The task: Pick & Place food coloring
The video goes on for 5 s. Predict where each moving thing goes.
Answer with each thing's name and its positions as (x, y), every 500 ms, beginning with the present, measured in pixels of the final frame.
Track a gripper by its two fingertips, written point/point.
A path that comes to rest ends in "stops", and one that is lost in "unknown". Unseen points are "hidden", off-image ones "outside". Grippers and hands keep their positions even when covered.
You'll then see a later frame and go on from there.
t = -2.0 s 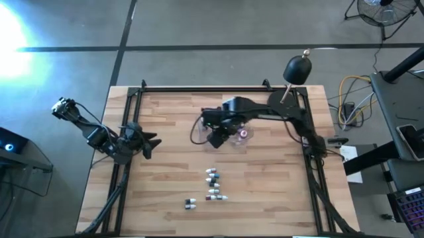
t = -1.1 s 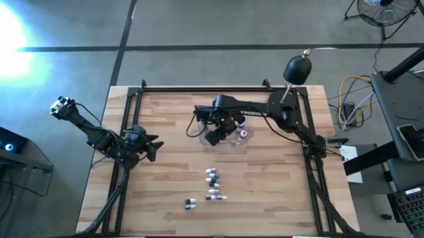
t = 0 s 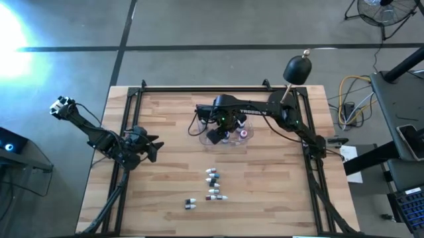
red food coloring bottle: (211, 171) (211, 171) (211, 171) hidden hidden hidden hidden hidden hidden hidden (215, 130)
robot's right gripper: (226, 137)/(232, 133) (222, 137)/(228, 132) (223, 161)/(222, 154) (211, 172)/(210, 167) (209, 172)/(208, 166) (210, 173)/(209, 168) (206, 169)/(206, 167) (213, 122)/(215, 119) (219, 130)/(222, 120) (223, 171)/(221, 162) (218, 180)/(218, 170)

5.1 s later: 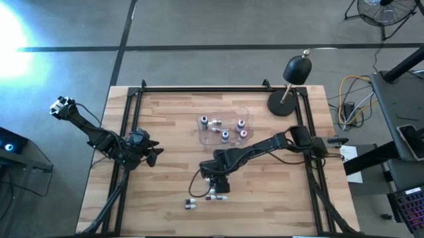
robot's right gripper: (217, 179)/(217, 171) (216, 179)/(216, 173) (215, 176)/(215, 173) (215, 124)/(217, 120) (217, 123)/(221, 116) (228, 172)/(227, 163) (228, 206)/(225, 196) (225, 204)/(223, 195) (223, 202)/(222, 193) (221, 199)/(222, 190) (224, 191)/(225, 187)

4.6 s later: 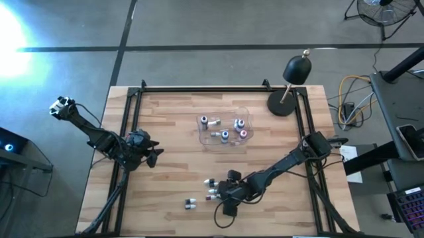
dark food coloring bottle: (209, 181) (204, 179) (199, 176) stops
black food coloring bottle: (214, 184) (213, 182) (212, 179) (212, 180) (213, 181) (201, 157) (187, 138) (177, 123) (172, 112) (170, 107) hidden
gray-labelled food coloring bottle: (214, 191) (213, 188) (212, 185) (212, 185) (212, 186) (202, 163) (184, 153) (170, 146) (161, 143) stops
robot's left gripper: (159, 143)/(164, 149) (159, 143)/(164, 149) (159, 143)/(164, 149) (159, 143)/(164, 149) (159, 143)/(164, 149) (159, 143)/(164, 148) (159, 142)/(164, 148) (158, 130)/(164, 134) (160, 101)/(166, 101) (165, 93)/(170, 96) (168, 102)/(172, 107)
robot's right gripper: (221, 198)/(223, 189) (224, 191)/(224, 188) (225, 193)/(226, 185) (221, 195)/(221, 185) (221, 190)/(221, 186) (224, 169)/(225, 167) (223, 123)/(227, 120) (228, 114)/(235, 110) (229, 114)/(237, 110) (230, 114)/(237, 110) (233, 114)/(240, 109)

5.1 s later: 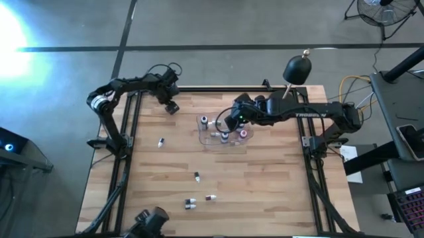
robot's left gripper: (167, 102)/(172, 107) (169, 105)/(172, 109) (168, 107)/(170, 109) (172, 104)/(173, 105) (202, 104)/(202, 105) (205, 110)/(207, 115) (156, 119)/(162, 123) (157, 137)/(162, 140) (159, 140)/(164, 143) stops
robot's right gripper: (234, 113)/(241, 108) (234, 112)/(241, 107) (235, 111)/(242, 106) (236, 110)/(243, 106) (245, 106)/(253, 102) (243, 113)/(251, 109) stops

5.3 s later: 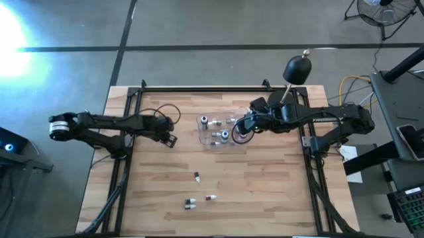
robot's left gripper: (167, 135)/(168, 136) (202, 119)/(203, 121) (203, 116)/(205, 121) (184, 126)/(186, 133) (177, 144)/(178, 150) (176, 161)/(173, 169) (195, 175)/(190, 181) (200, 174)/(195, 178) (200, 174)/(194, 178) (200, 175)/(195, 178) (200, 175)/(198, 177)
robot's right gripper: (245, 116)/(253, 112) (246, 116)/(253, 112) (248, 116)/(255, 113) (242, 122)/(249, 118) (234, 146)/(240, 141) (237, 175)/(242, 169) (247, 196)/(252, 190) (254, 203)/(259, 197) (255, 198)/(261, 193) stops

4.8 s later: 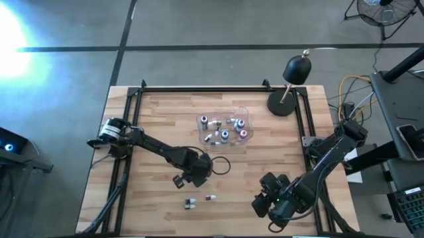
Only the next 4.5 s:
robot's left gripper: (199, 176)/(197, 178) (211, 160)/(209, 162) (213, 115)/(214, 118) (210, 127)/(210, 134) (188, 183)/(185, 190) (193, 192)/(192, 200) (199, 192)/(199, 200) (212, 194)/(212, 201) (214, 194)/(214, 202) (212, 192)/(212, 198)

